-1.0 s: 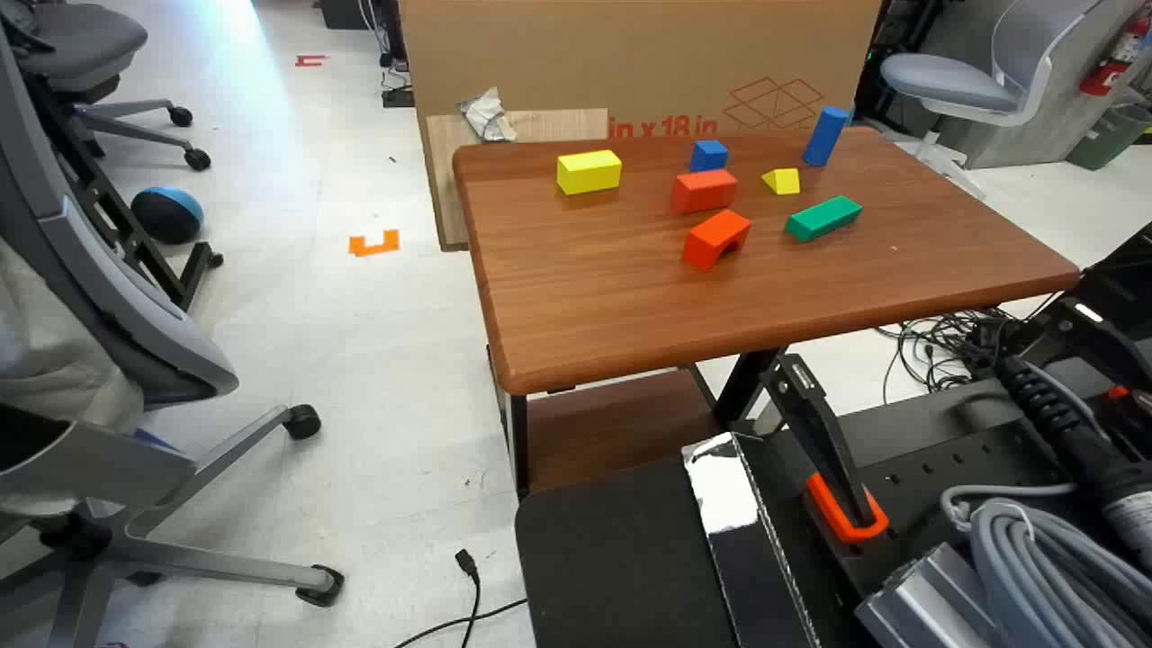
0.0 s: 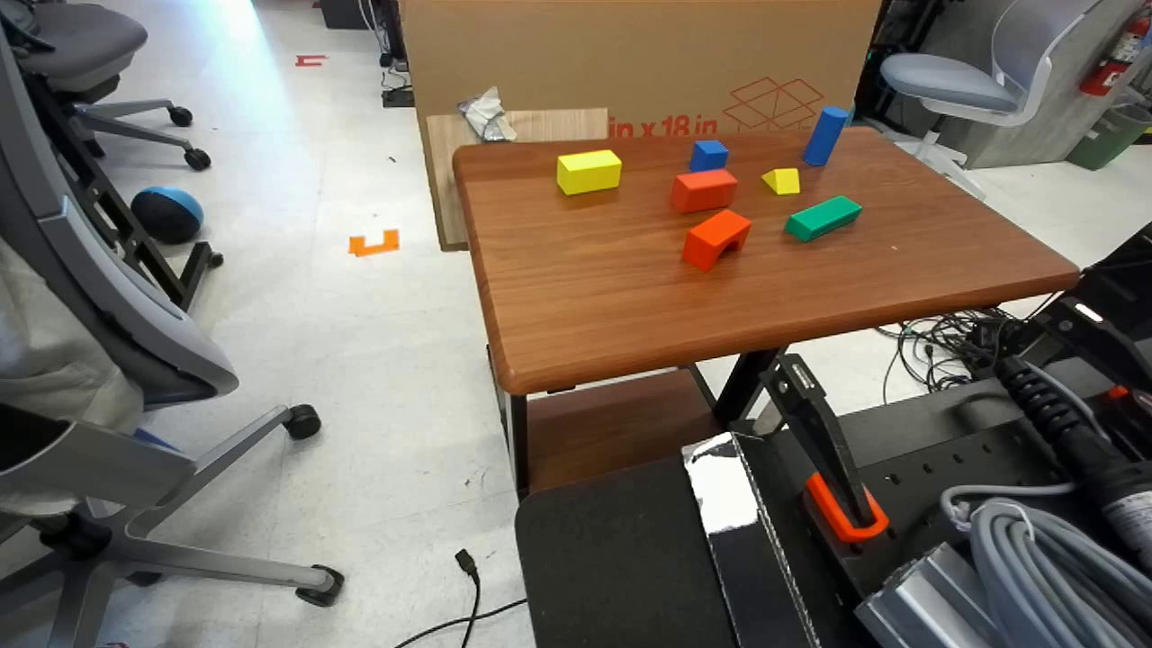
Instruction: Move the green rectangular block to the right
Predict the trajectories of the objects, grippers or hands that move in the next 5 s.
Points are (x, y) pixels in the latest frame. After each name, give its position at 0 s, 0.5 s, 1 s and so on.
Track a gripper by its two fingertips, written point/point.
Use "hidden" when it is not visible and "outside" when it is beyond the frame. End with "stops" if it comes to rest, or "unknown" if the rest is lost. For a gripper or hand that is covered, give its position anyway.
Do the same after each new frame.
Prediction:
green rectangular block: (823, 220) (823, 220) (823, 220) (823, 220) (823, 220) (815, 217) (817, 216) (836, 207) (865, 191) (894, 176) (910, 178)
gripper: outside outside (1026, 82)/(929, 58) (903, 171)/(815, 141) (861, 213)/(782, 183) (843, 230)/(779, 206) (819, 220)/(787, 208) (886, 205)/(848, 196) (925, 156)/(889, 149) (908, 168)/(876, 164) (929, 188)/(898, 187)

